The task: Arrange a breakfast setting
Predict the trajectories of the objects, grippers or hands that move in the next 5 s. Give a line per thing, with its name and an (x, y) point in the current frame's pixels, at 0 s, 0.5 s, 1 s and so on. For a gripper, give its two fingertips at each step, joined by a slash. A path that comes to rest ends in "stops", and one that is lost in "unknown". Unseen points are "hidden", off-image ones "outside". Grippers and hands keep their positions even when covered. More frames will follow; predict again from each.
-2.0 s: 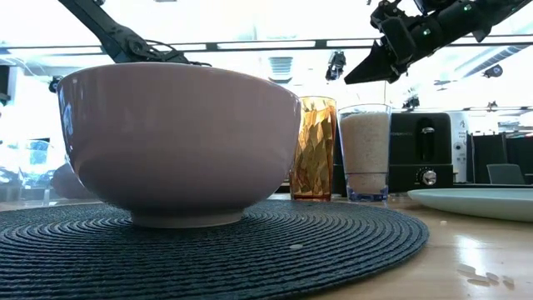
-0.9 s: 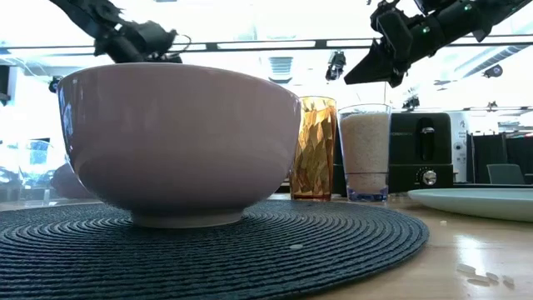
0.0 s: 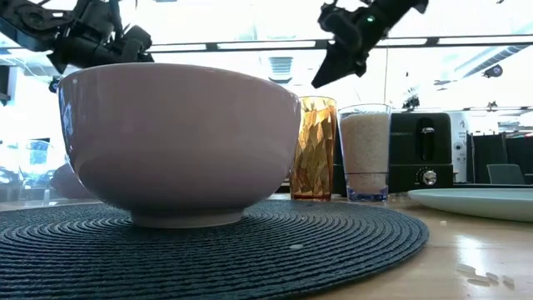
robot's left gripper: (180, 89)/(180, 84) (181, 86)/(181, 82) (189, 68)/(187, 61) (193, 40)/(191, 34) (193, 28)/(191, 25) (198, 46)/(200, 44) (202, 55)/(204, 52) stops
robot's right gripper: (314, 85)/(314, 85) (310, 76)/(310, 77) (326, 42)/(325, 44) (292, 32)/(292, 33) (299, 45)/(299, 46) (305, 68)/(304, 68) (296, 75)/(296, 76) (297, 68)/(297, 69) (296, 73)/(296, 74) (297, 88)/(295, 91) (288, 97)/(286, 100)

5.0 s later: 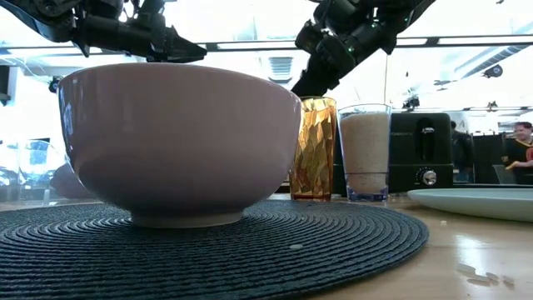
iridescent metal spoon: hidden hidden hidden hidden (308, 63) (287, 45) (254, 57) (237, 65) (247, 52) (241, 44) (242, 46)
robot's left gripper: (202, 55)/(204, 52) (202, 55)/(204, 52) (202, 55)/(204, 52) (202, 56)/(204, 52) (203, 52)/(205, 48) (207, 26)/(207, 20) (207, 23)/(207, 16) (207, 24)/(207, 17) (212, 15)/(208, 6) (236, 22)/(231, 14) (249, 28)/(247, 24)
robot's right gripper: (288, 97)/(286, 100) (286, 96)/(284, 98) (285, 96)/(285, 96) (293, 73)/(293, 73) (302, 21)/(302, 21) outside (248, 9)/(248, 9) (236, 5)/(236, 5) (243, 2)/(243, 2) outside outside

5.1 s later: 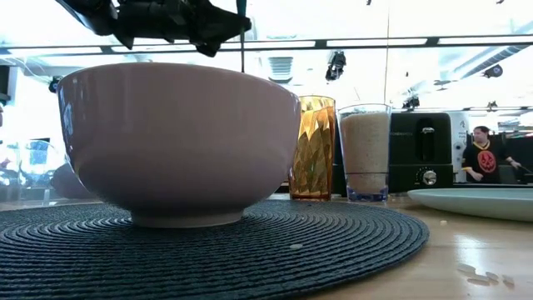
iridescent metal spoon: (242, 46) (233, 46) (224, 46) (225, 34) (241, 27) (252, 34) (256, 38) (256, 40) (268, 53) (282, 70) (296, 87)
robot's left gripper: (247, 26)/(246, 23) (245, 25)/(245, 25) (232, 26)/(232, 26) (229, 26)/(229, 26) outside (248, 2)/(248, 2) (250, 14)/(250, 14) (251, 16)/(251, 16) (250, 14)/(250, 12) (231, 8)/(231, 2) outside
robot's right gripper: outside outside outside outside outside outside outside outside outside outside (278, 37)/(278, 37)

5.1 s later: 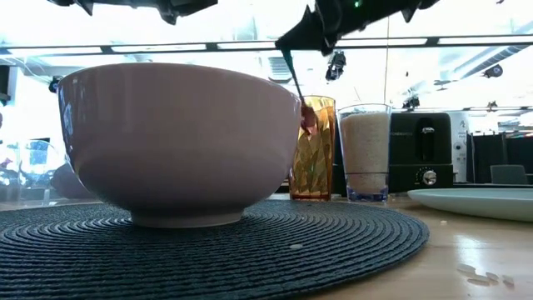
iridescent metal spoon: (299, 90) (306, 117) (313, 145) stops
slice of bread: hidden hidden hidden hidden hidden hidden hidden hidden hidden (359, 72) (388, 55)
robot's left gripper: outside (218, 4)/outside (218, 4)/outside (217, 11)/(218, 6) (212, 20)/(216, 19) (203, 28)/(209, 31) (199, 40)/(205, 45) stops
robot's right gripper: (279, 45)/(279, 45) (273, 76)/(273, 76) (279, 73)/(281, 74) (335, 84)/(339, 84) (348, 110)/(352, 110) (346, 105)/(350, 105) (348, 108)/(355, 108) (345, 119)/(354, 119) (350, 120)/(352, 120) (350, 81)/(352, 81) (351, 36)/(352, 37)

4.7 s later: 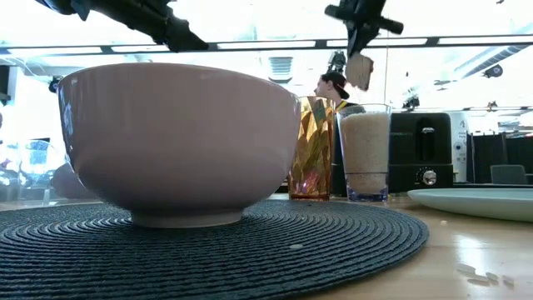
clear glass of rice: (366, 152) (366, 152) (366, 152) (366, 152) (366, 152) (366, 152) (358, 153) stops
slice of bread: (359, 72) (407, 44) (487, 77) (531, 130) (527, 178) (525, 197) stops
robot's left gripper: (199, 41)/(205, 46) (199, 41)/(205, 46) (199, 41)/(205, 46) (199, 41)/(205, 46) (199, 41)/(205, 46) (199, 41)/(205, 46) (189, 72)/(195, 76) (179, 72)/(183, 73) (140, 97)/(141, 95) (104, 129)/(104, 128) (109, 120)/(109, 120)
robot's right gripper: (351, 58)/(352, 58) (363, 36)/(364, 37) (461, 82)/(463, 81) (531, 124)/outside (522, 152)/(527, 149) (463, 134)/(473, 131) (373, 102)/(375, 104) (384, 53)/(385, 55) (359, 36)/(360, 38) (340, 52)/(341, 54) (346, 70)/(346, 71)

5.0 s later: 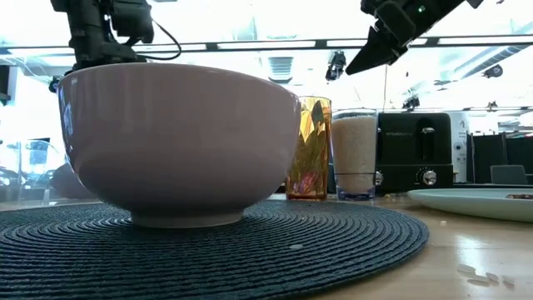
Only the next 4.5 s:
red apple: (73, 181) (73, 181) (73, 181) (77, 181) (80, 179) (83, 169) hidden (239, 10) (244, 4) (247, 0)
robot's left gripper: (109, 120)/(109, 120) (96, 134)/(112, 129) (76, 159)/(96, 157) (76, 172)/(94, 174) (82, 176)/(98, 178) (95, 162)/(109, 161) (117, 133)/(130, 129) (213, 48)/(211, 34) outside (245, 4)/outside
robot's right gripper: (346, 70)/(346, 71) (347, 68)/(348, 69) (348, 68)/(348, 69) (348, 68)/(348, 69) (348, 69)/(348, 69) (347, 69)/(348, 69) (347, 69)/(348, 69) (338, 47)/(337, 49) outside outside

